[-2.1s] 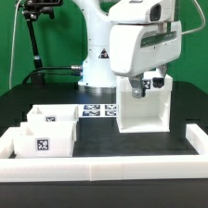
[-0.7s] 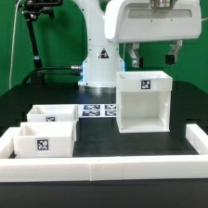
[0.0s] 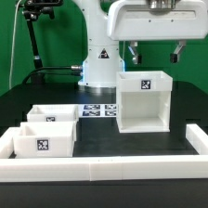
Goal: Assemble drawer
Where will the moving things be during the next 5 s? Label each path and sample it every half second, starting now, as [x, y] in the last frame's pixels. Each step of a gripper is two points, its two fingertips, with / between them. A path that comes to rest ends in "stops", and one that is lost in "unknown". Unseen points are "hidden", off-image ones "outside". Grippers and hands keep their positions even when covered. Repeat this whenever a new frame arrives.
white drawer housing: [144, 101] [144, 101] [144, 101] [144, 101] [144, 102] [141, 103] [138, 107] [133, 115] [131, 118] [127, 118] [130, 118]
gripper: [141, 63]/[171, 62] [150, 70]/[178, 68] [150, 73]/[178, 71] [149, 81]/[176, 79] [159, 81]/[166, 80] [162, 81]/[163, 81] [159, 83]/[160, 83] [155, 92]/[157, 92] [156, 92]/[158, 92] [156, 95]/[158, 94] [160, 94]/[162, 94]

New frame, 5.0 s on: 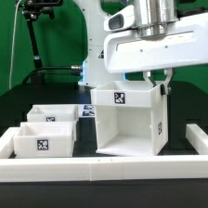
white drawer housing: [130, 118] [147, 116] [155, 116] [168, 117] [175, 120] [176, 122] [178, 124] stops
gripper: [160, 94]/[162, 94] [169, 94]/[171, 93] [175, 93]/[176, 93] [180, 97]/[180, 98] [192, 101]/[193, 101] [193, 103]/[194, 103] [197, 104]/[198, 104] [195, 104]/[200, 104] [191, 103]/[205, 105] [175, 86]/[197, 82] [161, 80]/[189, 73]

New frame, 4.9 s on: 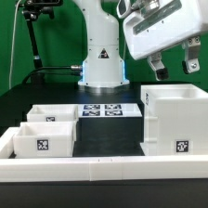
gripper: [165, 79]/[189, 72] [125, 79]/[163, 71] [97, 82]/[135, 74] [85, 89]/[121, 85] [68, 108]/[102, 106] [69, 109]/[102, 107] [61, 121]/[95, 119] [58, 136]/[90, 136] [57, 139]/[89, 138] [72, 138]/[75, 138] [73, 138]/[75, 138]

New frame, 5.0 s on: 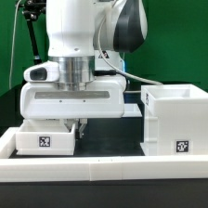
white drawer with knob: [46, 137] [56, 128] [63, 124] [65, 125] [67, 125] [70, 129] [78, 132] [82, 133] [95, 136] [113, 139] [117, 141]
gripper: [73, 138]/[75, 138] [83, 128]/[85, 128] [87, 126]/[89, 126] [87, 126]/[89, 126] [88, 127]/[90, 126] [87, 127]/[89, 127] [87, 129]/[89, 128] [85, 129]/[86, 129] [87, 132]/[87, 131] [98, 134]/[98, 134] [102, 136]/[102, 136]

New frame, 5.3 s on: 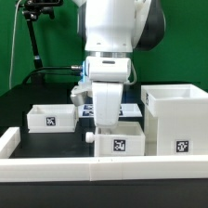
white drawer with knob: [119, 141] [126, 141] [129, 142] [131, 143] [131, 143] [131, 144] [131, 145] [131, 145] [130, 146] [132, 146] [134, 146]
gripper: [105, 137]/[105, 137] [113, 139]/[113, 138] [115, 139]/[115, 139] [116, 139]/[116, 139] [116, 139]/[116, 139] [116, 139]/[115, 139] [116, 140]/[116, 139] [115, 141]/[115, 140] [112, 141]/[112, 140] [112, 141]/[112, 140] [120, 142]/[119, 141]

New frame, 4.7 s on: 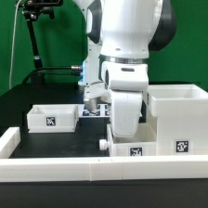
white drawer with knob: [134, 146] [135, 147] [134, 147] [134, 147] [134, 147] [134, 147] [134, 147] [136, 147] [141, 147] [143, 147] [147, 147]
gripper: [116, 141]/[116, 140] [122, 142]/[122, 141] [122, 143]/[122, 140] [116, 128]/[118, 117] [85, 115]/[88, 103] [82, 127]/[83, 113] [72, 137]/[75, 122] [94, 144]/[96, 127] [100, 144]/[108, 127] [104, 143]/[112, 126] [108, 145]/[114, 128]

